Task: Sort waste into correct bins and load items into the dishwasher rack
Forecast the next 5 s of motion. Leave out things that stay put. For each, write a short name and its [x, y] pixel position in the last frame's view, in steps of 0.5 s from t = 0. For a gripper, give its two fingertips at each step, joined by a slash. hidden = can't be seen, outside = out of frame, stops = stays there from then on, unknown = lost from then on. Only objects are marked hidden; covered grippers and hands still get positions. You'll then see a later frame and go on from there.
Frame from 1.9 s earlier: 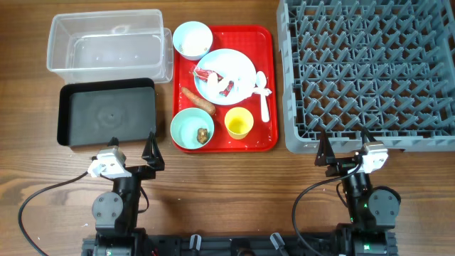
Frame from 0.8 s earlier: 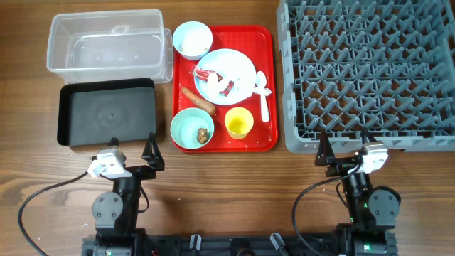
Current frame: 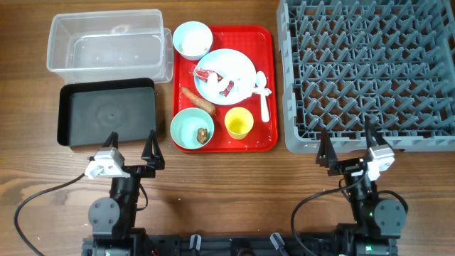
red candy wrapper: [213, 80] [213, 80] [213, 80] [213, 80] [213, 80] [186, 62] [158, 43] [134, 36] [124, 67] stops
curled white napkin: [218, 83] [218, 83] [218, 83] [218, 83] [218, 83] hidden hidden hidden [116, 50] stops
robot's left gripper: [115, 132]/[151, 130] [104, 99]/[145, 97] [142, 28]/[181, 26] [209, 63]/[240, 67] [211, 80]/[240, 81] [227, 79]/[227, 79] [190, 23]/[190, 23] [119, 25]/[133, 19] [117, 27]/[149, 17] [202, 44]/[234, 52] [236, 78]/[253, 92]
robot's right gripper: [325, 128]/[365, 121] [328, 103]/[373, 90] [320, 75]/[359, 64] [307, 83]/[340, 74] [307, 83]/[340, 75] [305, 83]/[337, 76] stops

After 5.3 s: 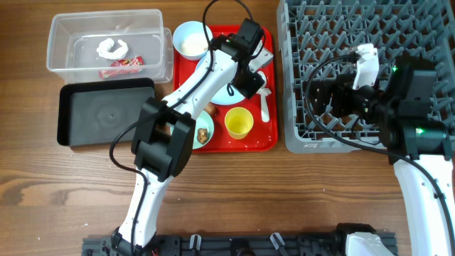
crumpled white napkin: [252, 88] [252, 88] [251, 90] [226, 66] hidden hidden [138, 50] stops
yellow cup: [239, 122] [239, 122] [239, 122] [239, 122] [239, 122] [239, 122] [239, 122] [239, 122] [239, 122] [240, 123] [247, 115]
robot's left gripper: [239, 78]/[255, 92] [241, 76]/[256, 86] [242, 81]/[244, 82] [234, 71]/[234, 71] [169, 21]/[169, 21] [121, 28]/[123, 27] [113, 38]/[141, 29] [172, 49]/[201, 51] [206, 93]/[229, 96] [223, 117]/[241, 119] [236, 116]/[236, 116]

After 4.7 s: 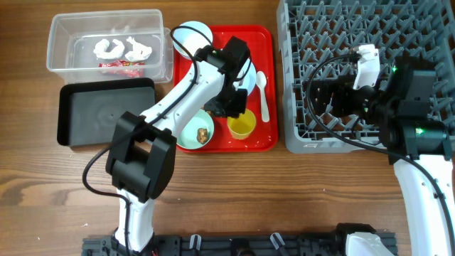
yellow cup: [241, 124] [251, 109] [252, 76] [254, 57] [261, 55] [282, 52] [312, 65] [343, 97] [337, 110] [330, 123] [329, 126]
robot's left gripper: [231, 116]/[236, 117] [239, 106]/[239, 106] [233, 65]/[233, 65] [242, 65]/[242, 65] [244, 68]/[246, 64] [240, 70]/[246, 64] [222, 70]/[234, 65] [201, 69]/[218, 66] [193, 72]/[211, 69] stops
robot's right gripper: [306, 84]/[338, 79] [301, 83]/[330, 79] [282, 73]/[291, 58] [258, 71]/[260, 54] [255, 70]/[256, 57] [296, 54]/[299, 47] [316, 65]/[329, 70] [339, 94]/[363, 100] [331, 113]/[353, 118] [327, 102]/[360, 110] [288, 56]/[314, 58]

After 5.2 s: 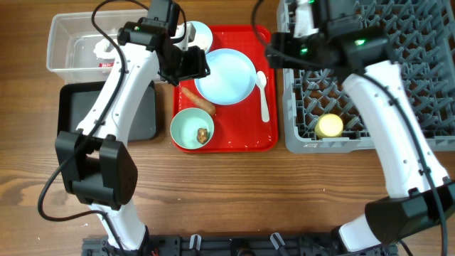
mint green bowl: [192, 129] [192, 129] [192, 129] [192, 129] [192, 129] [190, 128] [171, 116] [142, 99] [128, 93] stops
brown food scrap: [203, 135] [203, 135] [203, 135] [203, 135] [203, 135] [199, 136] [177, 124] [143, 107] [125, 102] hidden hidden
robot's left gripper: [190, 76]/[208, 73] [166, 74]/[183, 68] [182, 95]/[197, 91] [210, 123]/[227, 124] [207, 126]/[218, 126] [212, 125]/[212, 125] [201, 94]/[201, 94] [154, 88]/[154, 88] [132, 79]/[132, 79] [121, 78]/[121, 78] [121, 77]/[121, 77]
robot's right gripper: [262, 53]/[288, 54] [226, 84]/[250, 83] [230, 81]/[253, 82] [266, 66]/[289, 71] [266, 68]/[289, 72] [266, 68]/[290, 72] [263, 67]/[292, 73] stops

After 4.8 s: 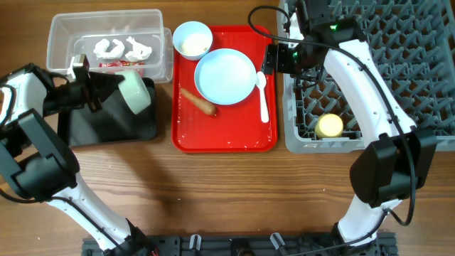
mint green bowl: [134, 91] [121, 90] [122, 90] [161, 93] [209, 105] [238, 116] [247, 120] stops
robot's left gripper: [124, 78]/[124, 78] [107, 76]/[107, 76] [109, 75]/[109, 75] [168, 85]/[168, 85] [228, 102]/[228, 102] [256, 120]/[257, 120] [235, 109]/[253, 111] [188, 92]/[201, 85] [184, 103]/[196, 94] [189, 104]/[194, 101] [191, 104]/[192, 103]
robot's right gripper: [263, 69]/[293, 73] [263, 71]/[294, 74] [263, 71]/[294, 74] [263, 69]/[293, 71] [264, 68]/[295, 69] [297, 54]/[326, 62] [294, 54]/[323, 62] stops

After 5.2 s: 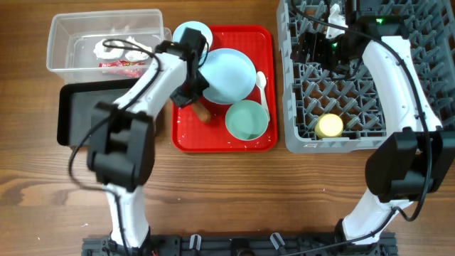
brown food scrap: hidden [119, 122] hidden hidden hidden hidden [134, 122] hidden hidden hidden [134, 122]
orange carrot: [197, 107] [139, 103] [115, 108] [113, 119] hidden hidden hidden [111, 121] stops
robot's left gripper: [191, 100]/[192, 99] [129, 88]/[131, 86] [100, 118]/[100, 117] [104, 127]/[106, 117] [80, 92]/[93, 72] [119, 69]/[141, 59] [166, 48]/[192, 47] [182, 35]/[208, 37] [197, 38]/[219, 45] [201, 43]/[217, 48] [205, 46]/[212, 49]
robot's right gripper: [292, 56]/[321, 65] [292, 56]/[321, 65] [292, 57]/[321, 65] [292, 57]/[321, 66] [292, 57]/[321, 66] [292, 57]/[321, 66] [288, 55]/[316, 63] [266, 53]/[294, 57] stops

